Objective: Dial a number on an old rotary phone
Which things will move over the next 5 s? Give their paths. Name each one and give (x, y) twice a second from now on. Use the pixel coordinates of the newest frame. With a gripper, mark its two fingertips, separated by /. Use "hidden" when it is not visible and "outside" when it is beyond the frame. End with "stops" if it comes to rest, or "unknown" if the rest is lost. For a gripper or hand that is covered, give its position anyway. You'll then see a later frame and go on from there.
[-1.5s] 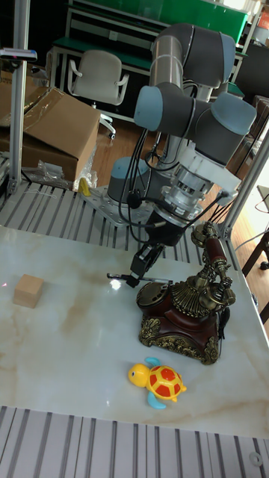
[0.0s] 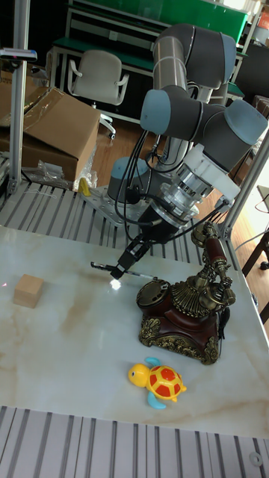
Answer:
black pen: (124, 271) (121, 273) (119, 275) (118, 277) (117, 279) (115, 280) (115, 281) (118, 279) (128, 272) (139, 265) (146, 261)
black two-finger gripper: (115, 277)/(119, 273) (113, 278)/(117, 274) (111, 280)/(115, 276) (110, 283)/(114, 279) (108, 285)/(113, 280) (107, 286)/(111, 282) (106, 287)/(111, 282) (109, 285)/(114, 280) (120, 278)/(125, 274) (130, 271)/(135, 268) (138, 267)/(143, 264)

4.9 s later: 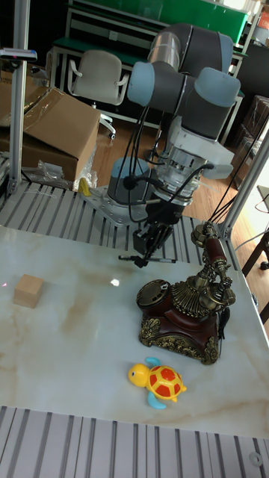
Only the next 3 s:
black pen: (147, 260) (143, 265) (137, 267) (134, 276) (125, 285) (107, 290) (94, 310)
black two-finger gripper: (139, 265)/(144, 263) (135, 271)/(140, 269) (129, 273)/(134, 270) (125, 283)/(131, 280) (116, 291)/(122, 289) (98, 295)/(104, 293) (86, 298)/(102, 293)

